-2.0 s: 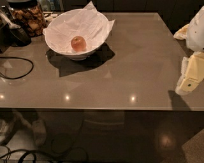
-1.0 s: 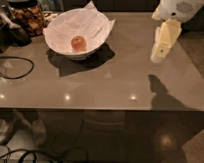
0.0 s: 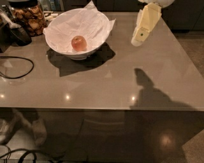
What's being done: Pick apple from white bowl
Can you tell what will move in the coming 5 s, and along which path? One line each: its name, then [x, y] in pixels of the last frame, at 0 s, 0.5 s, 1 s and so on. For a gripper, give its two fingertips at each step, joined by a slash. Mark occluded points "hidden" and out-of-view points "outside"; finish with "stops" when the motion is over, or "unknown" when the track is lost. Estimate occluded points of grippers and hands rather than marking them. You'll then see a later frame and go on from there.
robot gripper: [135, 45]/[139, 25] [121, 37]/[123, 19] [111, 32]/[113, 14] [98, 34]/[101, 18] [90, 35]/[94, 19] [85, 34]/[89, 19] [80, 33]/[85, 20] [78, 34]/[83, 21] [77, 37]/[82, 23] [76, 39]/[81, 26] [75, 41]/[80, 29]

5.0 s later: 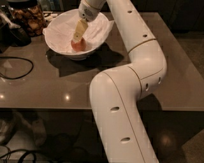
red apple: [78, 44] [78, 44] [78, 44] [78, 44] [78, 44] [78, 44] [78, 44] [78, 44] [78, 44] [78, 43] [76, 36]
robot gripper: [75, 41]/[80, 29] [74, 43]/[80, 31] [74, 44]/[80, 32] [75, 46]/[81, 34] [76, 46]/[81, 35] [77, 48]/[82, 36] [77, 49]/[83, 37] [78, 49]/[83, 38] [78, 49]/[82, 39] [77, 48]/[81, 39] [76, 42]/[80, 32]

